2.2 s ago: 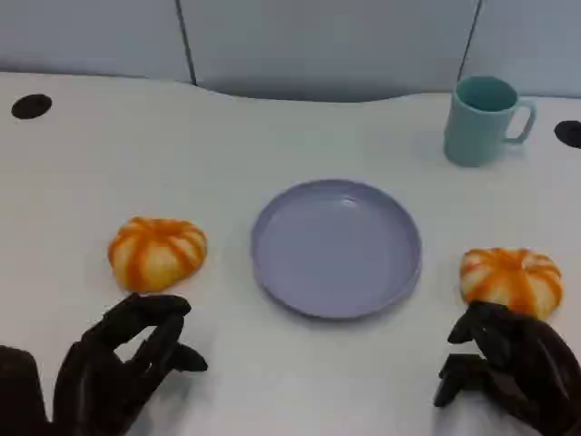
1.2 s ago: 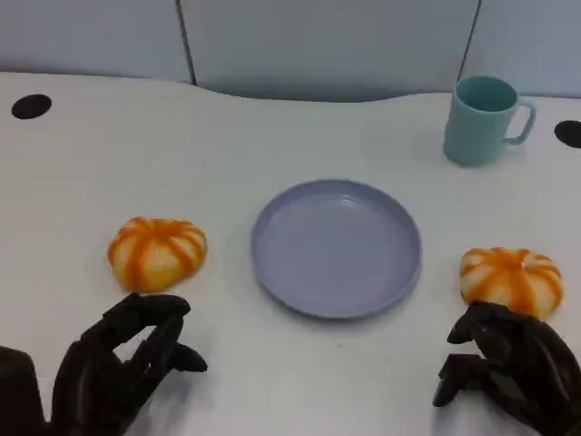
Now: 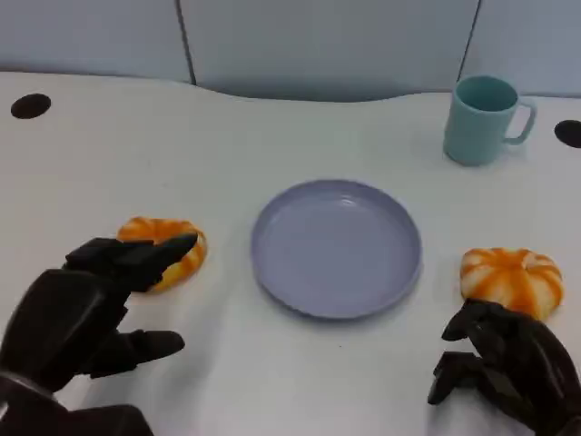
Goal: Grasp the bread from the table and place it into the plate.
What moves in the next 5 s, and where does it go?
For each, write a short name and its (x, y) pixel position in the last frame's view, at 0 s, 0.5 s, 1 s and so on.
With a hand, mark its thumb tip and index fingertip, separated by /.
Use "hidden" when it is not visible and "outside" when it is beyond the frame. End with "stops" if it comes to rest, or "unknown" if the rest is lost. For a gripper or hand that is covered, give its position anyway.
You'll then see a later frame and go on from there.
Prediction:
orange striped bread roll: (157, 253) (157, 253) (157, 253) (157, 253) (157, 253) (158, 253) (159, 251) (160, 250) (165, 251) (180, 251) (202, 230)
left robot hand: (181, 342)/(194, 238) (163, 318)/(185, 205) (162, 295)/(177, 197) (158, 285)/(169, 199) (156, 281)/(176, 202) (157, 281)/(182, 209) (159, 282)/(182, 215) (161, 283)/(181, 221) (166, 282)/(186, 226) (184, 283)/(195, 231) (206, 265)/(212, 212)
right robot hand: (431, 401)/(445, 337) (429, 401)/(442, 337) (431, 400)/(444, 336) (431, 400)/(443, 336) (432, 402)/(445, 338) (435, 407)/(448, 342) (442, 417)/(455, 350) (449, 427)/(461, 358) (453, 432)/(465, 362) (453, 430)/(465, 361) (448, 425)/(462, 357)

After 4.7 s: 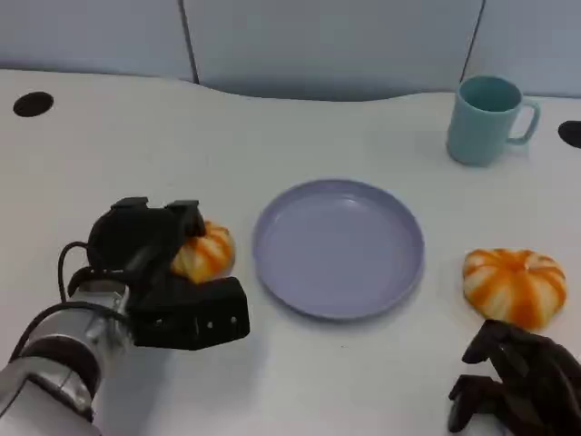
orange striped bread roll: (188, 251) (212, 215) (236, 180) (279, 173) (321, 193) (346, 211) (341, 228) (334, 243) (324, 245) stops
left robot hand: (194, 284)/(199, 232) (214, 253)/(221, 199) (234, 221)/(243, 167) (269, 213)/(285, 158) (307, 228)/(329, 177) (330, 242)/(356, 192) (324, 256)/(353, 210) (315, 267)/(350, 219) (312, 268)/(354, 199) (317, 241)/(351, 156) (308, 230)/(325, 151)
right robot hand: (452, 429)/(465, 360) (446, 422)/(460, 354) (440, 415)/(454, 349) (436, 414)/(449, 349) (421, 411)/(435, 346) (412, 410)/(426, 346) (411, 412)/(425, 348) (410, 412)/(424, 348) (411, 411)/(426, 348) (414, 409)/(429, 345) (416, 405)/(431, 341)

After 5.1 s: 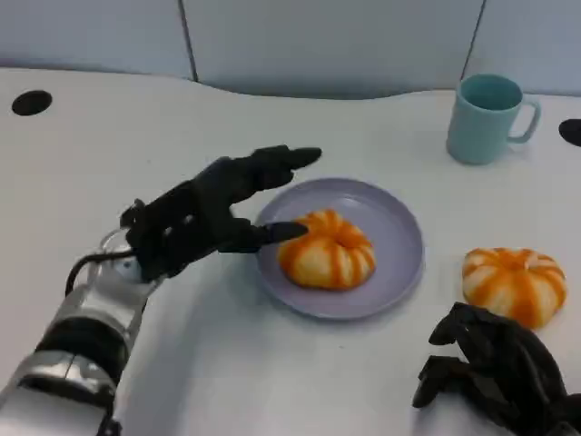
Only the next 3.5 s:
left robot hand: (305, 229)/(319, 153) (268, 243)/(271, 168) (208, 343)/(228, 238) (212, 352)/(219, 261) (216, 361)/(211, 284) (219, 369)/(205, 303) (217, 372)/(203, 313) (214, 369)/(199, 310)

